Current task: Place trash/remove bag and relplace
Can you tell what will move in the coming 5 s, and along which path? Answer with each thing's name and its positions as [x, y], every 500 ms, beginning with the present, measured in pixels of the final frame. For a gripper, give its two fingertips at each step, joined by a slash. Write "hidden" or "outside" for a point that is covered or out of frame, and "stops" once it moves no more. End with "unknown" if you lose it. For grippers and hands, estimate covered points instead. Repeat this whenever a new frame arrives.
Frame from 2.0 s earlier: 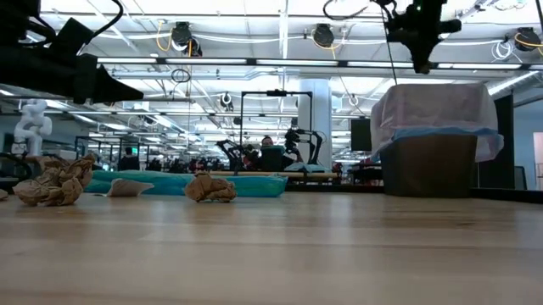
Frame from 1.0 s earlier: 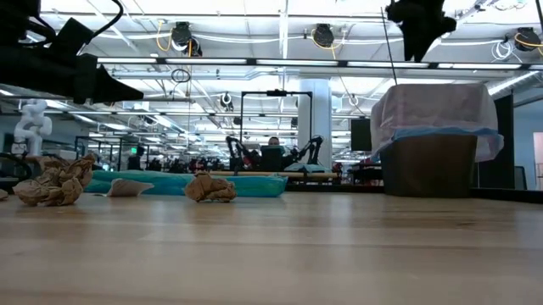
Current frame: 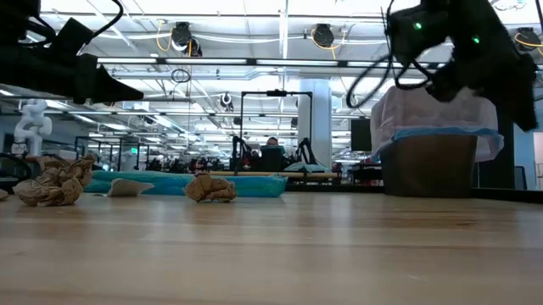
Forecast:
brown trash bin with plastic liner: [434, 140] [434, 140] [434, 140] [434, 140] [434, 140] [434, 140] [434, 140] [425, 134] [416, 127] stops
small brown paper wad: hidden hidden hidden [385, 72] [397, 58] hidden hidden hidden hidden hidden hidden
left gripper: [143, 96]/[141, 93] [143, 96]/[141, 93] [143, 96]/[141, 93] [143, 96]/[141, 93] [143, 96]/[141, 93] [143, 96]/[141, 93] [143, 96]/[141, 93] [143, 96]/[141, 93] [143, 96]/[141, 93] [144, 95]/[141, 92] [144, 79]/[141, 76]
right gripper: [526, 131]/[535, 128] [541, 165]/[541, 164] [470, 131]/[474, 129] [397, 97]/[404, 94] [386, 65]/[392, 63] [402, 92]/[407, 92] [400, 104]/[412, 104] [400, 98]/[410, 97] [401, 88]/[408, 86] [397, 62]/[404, 60] [378, 16]/[382, 16]

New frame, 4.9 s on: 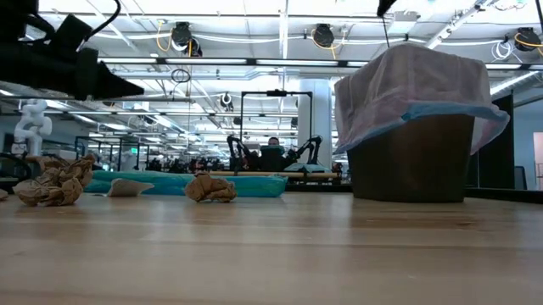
crumpled brown paper ball: [210, 188] [210, 188] [210, 188] [210, 188] [210, 188] [210, 189] [230, 170] [305, 76] [356, 34] [387, 8] hidden
left gripper: [144, 91]/[142, 89] outside [188, 13]/[186, 9] [190, 53]/[190, 51] [192, 121]/[198, 120] [208, 171]/[215, 167] [229, 178]/[232, 173] [301, 74]/[303, 72] [355, 30]/[354, 30] [389, 6]/[382, 10] [390, 9]/[378, 19]
right gripper: [378, 16]/[382, 16] outside [316, 1]/[320, 0] [340, 5]/[343, 3] [379, 13]/[380, 8] [386, 19]/[387, 13] [388, 25]/[388, 18] [390, 33]/[390, 27] [390, 34]/[390, 29] [391, 37]/[390, 31] [391, 41]/[391, 34]

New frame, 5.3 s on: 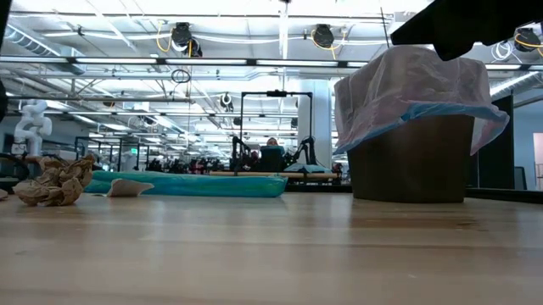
white paper scrap: [126, 188] [126, 188] [126, 188] [126, 188] [158, 168] [197, 144] [274, 76] [344, 25] [367, 30] hidden hidden
left gripper: outside [185, 58]/[189, 58] [163, 112]/[167, 110] [135, 178]/[140, 177] [159, 168]/[163, 166] [195, 139]/[199, 137] [270, 70]/[273, 68] [339, 17]/[337, 15] [370, 21]/[367, 23] [373, 13]/[368, 18] [317, 32]/[314, 33]

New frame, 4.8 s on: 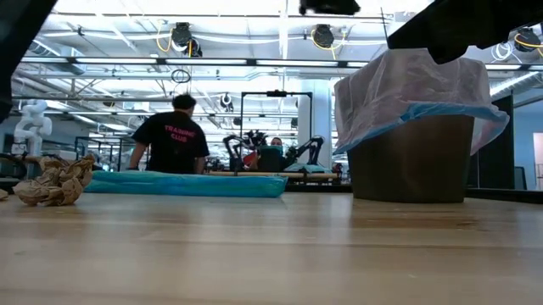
large crumpled brown paper: [55, 184] [55, 184] [55, 184] [55, 184] [55, 184] [55, 184] [72, 181] [99, 176] [175, 132] [292, 41] [347, 11]
left gripper: [360, 9]/[353, 12] [253, 65]/[256, 64] [187, 91]/[192, 89] [122, 117]/[128, 115] [91, 137]/[101, 137] [59, 157]/[74, 158] [62, 170]/[78, 170] [89, 178]/[101, 176] [169, 140]/[176, 136] [296, 43]/[297, 40] [357, 8]/[354, 8]
right gripper: [389, 47]/[388, 40] [389, 47]/[388, 39] [389, 50]/[388, 42] [390, 53]/[389, 46] [390, 53]/[389, 46] [390, 53]/[389, 46] [390, 53]/[388, 46] [389, 53]/[387, 46] [387, 54]/[386, 47] [385, 55]/[384, 49] [383, 57]/[382, 50]

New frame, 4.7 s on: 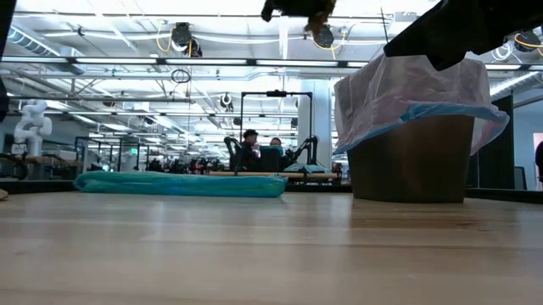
large crumpled brown paper: [319, 12] [366, 11] hidden hidden hidden hidden hidden hidden hidden hidden hidden
left gripper: [327, 10]/[325, 8] [377, 7]/[373, 8] [386, 24]/[381, 25] [385, 47]/[379, 47] [385, 69]/[376, 69] [314, 92]/[310, 91] [227, 116]/[227, 114] [139, 137]/[142, 135] [59, 152]/[64, 150] [18, 169]/[23, 167] [5, 190]/[7, 187]

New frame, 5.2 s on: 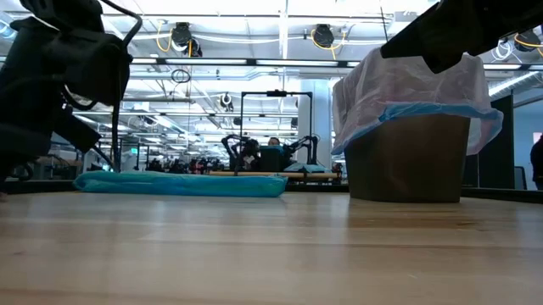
small brown paper wad: [2, 195] [128, 145] [296, 34] [360, 29] hidden hidden hidden hidden hidden hidden hidden
left gripper: [0, 198]/[0, 195] [129, 146]/[132, 144] [298, 34]/[295, 32] [362, 29]/[359, 29] [387, 49]/[379, 51] [350, 51]/[345, 52] [302, 49]/[302, 47] [260, 65]/[263, 62] [227, 72]/[231, 69] [206, 78]/[211, 74] [192, 85]/[196, 82]
right gripper: [382, 57]/[381, 50] [382, 56]/[380, 50] [382, 58]/[381, 51] [376, 62]/[375, 56] [376, 66]/[374, 58] [381, 47]/[379, 40] [386, 23]/[386, 17] [407, 17]/[407, 12] [428, 19]/[429, 15] [444, 31]/[445, 28] [449, 46]/[451, 43]

